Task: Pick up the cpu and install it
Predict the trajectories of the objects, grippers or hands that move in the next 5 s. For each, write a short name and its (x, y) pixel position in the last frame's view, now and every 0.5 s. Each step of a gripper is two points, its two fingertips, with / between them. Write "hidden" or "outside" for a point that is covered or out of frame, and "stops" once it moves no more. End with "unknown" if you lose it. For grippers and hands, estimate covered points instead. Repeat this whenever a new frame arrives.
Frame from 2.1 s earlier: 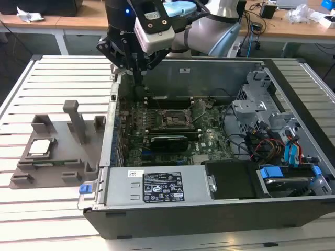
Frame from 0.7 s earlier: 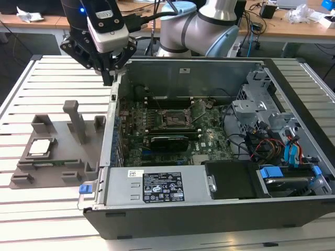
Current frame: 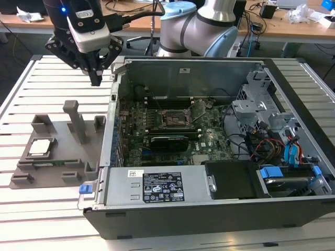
gripper: (100, 85)/(100, 85) (90, 85)/(89, 85) (81, 85)/(81, 85) (71, 85)/(71, 85) (64, 85)/(64, 85) (59, 85)/(59, 85) (52, 85)/(51, 85) (46, 85)/(46, 85) (39, 85)/(39, 85) (33, 85)/(33, 85) (25, 85)/(25, 85)

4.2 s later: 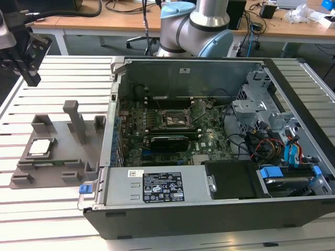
gripper: (37, 85)/(36, 85) (30, 85)/(30, 85) (23, 85)/(23, 85) (18, 85)/(18, 85) (15, 85)/(14, 85) (10, 85)/(10, 85) (7, 85)/(6, 85) (1, 85)/(0, 85) outside outside outside

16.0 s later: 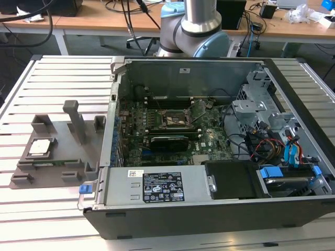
gripper: (0, 108)/outside (2, 110)/outside (3, 111)/outside (4, 112)/outside (5, 113)/outside (6, 114)/outside (6, 116)/outside (7, 117)/outside (8, 118)/outside (9, 119)/outside (10, 121)/outside

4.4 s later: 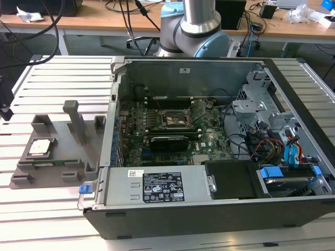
gripper: (9, 119)/outside (10, 121)/outside (11, 122)/outside (12, 123)/outside (14, 125)/outside (15, 126)/outside (17, 129)/outside (18, 131)/outside stops

